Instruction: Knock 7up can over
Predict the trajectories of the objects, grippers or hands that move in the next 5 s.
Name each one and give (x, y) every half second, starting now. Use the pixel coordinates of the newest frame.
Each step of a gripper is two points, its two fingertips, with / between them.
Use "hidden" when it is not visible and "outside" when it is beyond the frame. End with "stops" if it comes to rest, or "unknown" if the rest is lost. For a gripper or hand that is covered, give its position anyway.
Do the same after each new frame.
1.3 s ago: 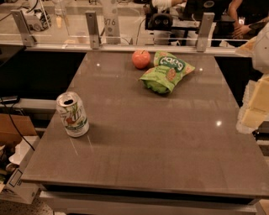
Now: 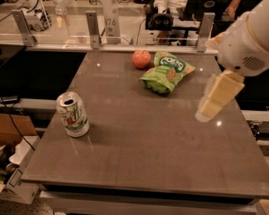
7up can: (73, 115) (73, 115) (73, 115) (73, 115) (73, 115) (73, 115) (73, 115) (73, 115) (73, 113) (77, 109) (87, 102)
robot gripper: (202, 118)/(202, 105) (175, 113)/(176, 101) (148, 114)/(150, 101) (120, 123)/(122, 109) (96, 131)/(99, 118) (83, 135)/(86, 120) (74, 135)/(77, 120) (71, 132)/(74, 117) (68, 123)/(71, 110) (73, 118)/(75, 106) (84, 112)/(86, 100)

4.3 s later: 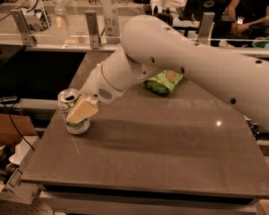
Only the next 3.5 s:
7up can: (74, 111) (84, 105) (100, 103) (120, 104) (135, 104) (145, 103) (148, 105) (151, 106)
robot gripper: (69, 121)/(72, 108) (80, 114)/(82, 102) (99, 112)/(100, 100) (120, 114)/(120, 101) (136, 113)/(135, 101) (146, 113)/(145, 100) (150, 115)/(148, 102) (153, 117)/(151, 104)

